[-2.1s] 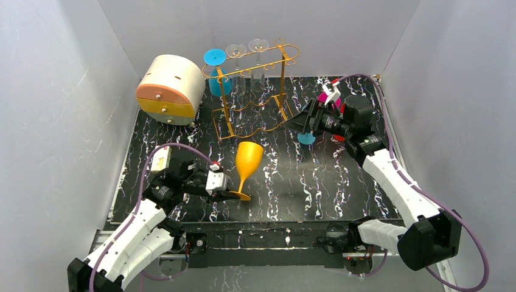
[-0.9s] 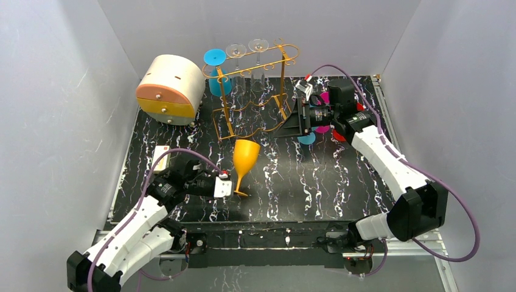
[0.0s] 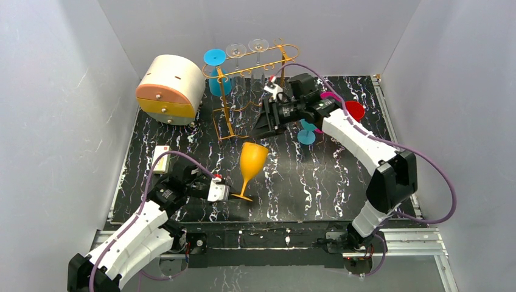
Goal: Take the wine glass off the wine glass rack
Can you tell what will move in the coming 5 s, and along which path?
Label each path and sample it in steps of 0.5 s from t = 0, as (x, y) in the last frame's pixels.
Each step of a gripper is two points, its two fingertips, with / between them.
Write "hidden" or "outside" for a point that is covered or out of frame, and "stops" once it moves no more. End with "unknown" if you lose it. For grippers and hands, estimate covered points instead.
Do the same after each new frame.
orange wine glass: (252, 169) (252, 169) (252, 169) (253, 169) (252, 169) (252, 170) (259, 167) (266, 164) (307, 151) (337, 140) (335, 139)
robot's left gripper: (244, 196)/(243, 198) (244, 197)/(243, 198) (244, 197)/(244, 198) (244, 197)/(244, 198) (244, 196)/(243, 197) (243, 197)/(243, 199) (243, 194)/(242, 201) (244, 181)/(241, 209) (233, 165)/(241, 191) (203, 146)/(226, 158) (195, 145)/(220, 155)
robot's right gripper: (249, 136)/(256, 138) (246, 148)/(251, 149) (249, 148)/(250, 148) (249, 150)/(250, 150) (248, 150)/(249, 150) (248, 153)/(249, 153) (248, 154)/(248, 154) (262, 152)/(262, 152) (307, 143)/(307, 143) (336, 130)/(336, 130) (330, 129)/(330, 129)

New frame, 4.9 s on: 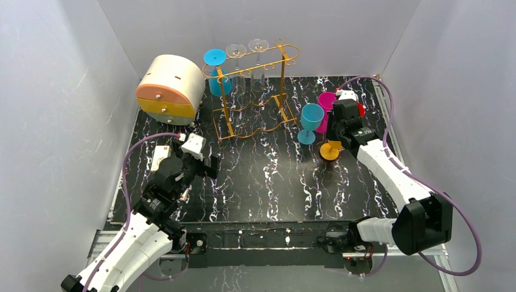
blue wine glass: (218, 74) (218, 74) (218, 74) (218, 74) (218, 74) (218, 74) (218, 74) (219, 77) (223, 85) (227, 91) (230, 94)
gold wire glass rack: (252, 90) (252, 90) (252, 90) (252, 90) (252, 90) (252, 90) (252, 90) (255, 91) (259, 96) (263, 100) (265, 102)
clear wine glass: (237, 70) (237, 70) (237, 70) (237, 70) (237, 70) (237, 70) (237, 70) (238, 73) (242, 79) (246, 84) (248, 85)
clear wine glass: (258, 66) (258, 66) (258, 66) (258, 66) (258, 66) (258, 66) (258, 66) (259, 68) (261, 71) (263, 74) (264, 75)
robot's left gripper: (197, 145)/(221, 155) (195, 145)/(220, 155) (195, 145)/(220, 155) (211, 143)/(234, 154) (213, 131)/(234, 138) (220, 134)/(239, 143) (221, 137)/(238, 145) (225, 145)/(241, 153) (237, 154)/(252, 165) (244, 161)/(259, 173) (217, 147)/(239, 154)
robot's right gripper: (331, 131)/(331, 131) (327, 126)/(328, 126) (323, 122)/(331, 122) (309, 111)/(319, 111) (311, 119)/(323, 120) (315, 118)/(329, 118) stops

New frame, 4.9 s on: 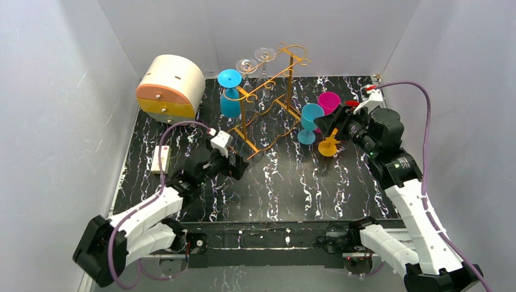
blue wine glass: (230, 94) (230, 94) (230, 94) (231, 94) (230, 93) (229, 88) (224, 83) (224, 81) (223, 79) stops
robot's left gripper: (229, 151)/(249, 162) (189, 115)/(216, 115) (200, 83)/(220, 79) (214, 83)/(223, 80) (220, 78)/(224, 76) (223, 74)/(224, 73) (221, 69)/(222, 68) (219, 66)/(219, 66) (216, 61)/(216, 60) (213, 61)/(213, 60) (210, 59)/(210, 58)

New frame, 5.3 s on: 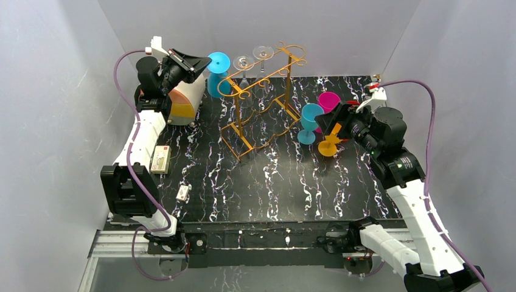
blue wine glass: (218, 75) (198, 72) (194, 97) (212, 116) (232, 134) (252, 152) (255, 151) (256, 151) stops
robot's left gripper: (209, 59)/(209, 58) (190, 56)/(190, 56) (190, 84)/(191, 83) (200, 121)/(200, 120) (224, 142)/(225, 142) (243, 146)/(243, 145) (249, 143)/(249, 143) (249, 143)/(250, 143) (251, 143)/(251, 143) (249, 146)/(252, 146) (254, 154)/(257, 155)
robot's right gripper: (317, 116)/(336, 117) (317, 116)/(336, 117) (316, 116)/(335, 117) (311, 116)/(327, 116) (298, 118)/(310, 119) (284, 126)/(290, 128) (263, 145)/(266, 144) (259, 146)/(259, 146) (258, 146)/(258, 146) stops

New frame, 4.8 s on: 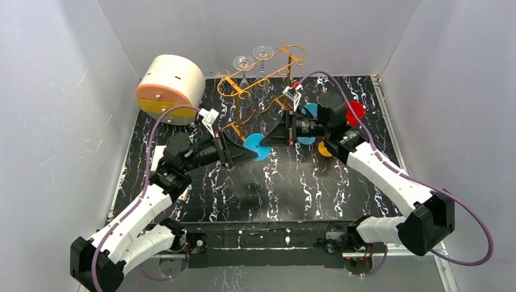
blue wine glass: (256, 148) (257, 147) (257, 145) (257, 147) (255, 151) (252, 156) (252, 159) (254, 164) (257, 167) (259, 169) (259, 171)
robot's left gripper: (256, 153)/(258, 154) (262, 155)/(262, 155) (261, 154)/(262, 155) (260, 165)/(261, 165) (255, 177)/(255, 178) (248, 188)/(248, 189) (245, 186)/(245, 188) (246, 191)/(246, 192) (248, 194)/(248, 195) stops
robot's right gripper: (260, 142)/(260, 142) (260, 142)/(260, 142) (260, 141)/(260, 141) (259, 137)/(264, 134) (266, 127)/(277, 125) (267, 132)/(278, 129) (273, 131)/(286, 129) (274, 133)/(285, 133) (271, 134)/(279, 138) (267, 142)/(272, 144) (257, 149)/(260, 150)

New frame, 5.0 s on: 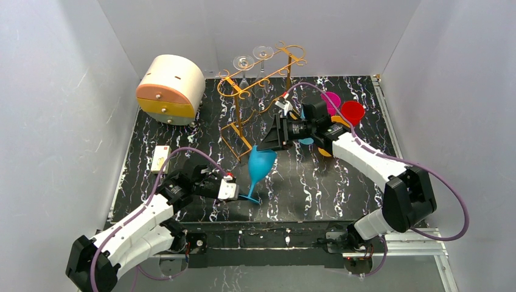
blue wine glass: (259, 171) (260, 169) (259, 169) (259, 170) (259, 170) (260, 171) (260, 171) (260, 171) (266, 165) (276, 156) (298, 149)
robot's left gripper: (248, 198)/(248, 199) (247, 195)/(247, 196) (247, 194)/(247, 196) (245, 192)/(245, 193) (246, 194)/(246, 195) (247, 194)/(247, 195) (247, 193)/(247, 196) (247, 186)/(246, 201) (247, 178)/(246, 205) (241, 163)/(248, 189) (205, 142)/(229, 152)
robot's right gripper: (256, 148)/(260, 150) (258, 148)/(261, 149) (256, 148)/(260, 148) (257, 150)/(259, 150) (255, 151)/(256, 151) (256, 151)/(256, 151) (257, 152)/(257, 152) (257, 154)/(257, 154) (257, 152)/(257, 152) (273, 141)/(273, 141) (296, 139)/(296, 139)

